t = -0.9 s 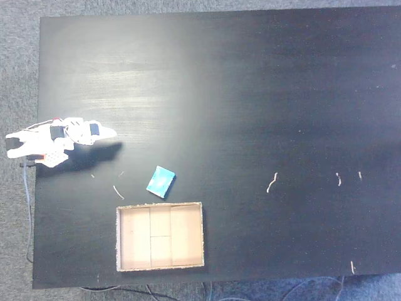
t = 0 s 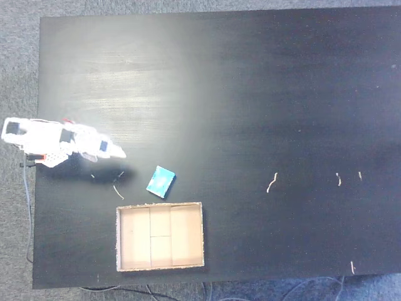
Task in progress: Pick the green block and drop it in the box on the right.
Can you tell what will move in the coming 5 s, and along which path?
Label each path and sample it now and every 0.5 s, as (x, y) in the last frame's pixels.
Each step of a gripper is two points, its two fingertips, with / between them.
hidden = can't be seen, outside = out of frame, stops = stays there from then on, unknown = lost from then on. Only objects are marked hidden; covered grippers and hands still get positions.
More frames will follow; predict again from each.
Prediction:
blue-green block: (161, 182) (161, 182) (161, 182) (164, 178) (160, 187) (138, 234) (144, 238) stops
gripper: (125, 150)/(125, 151) (142, 175)/(127, 198) (151, 181)/(136, 201) (154, 181)/(149, 189) (156, 188)/(151, 195) (135, 229)/(120, 244) (114, 133)/(114, 134) stops

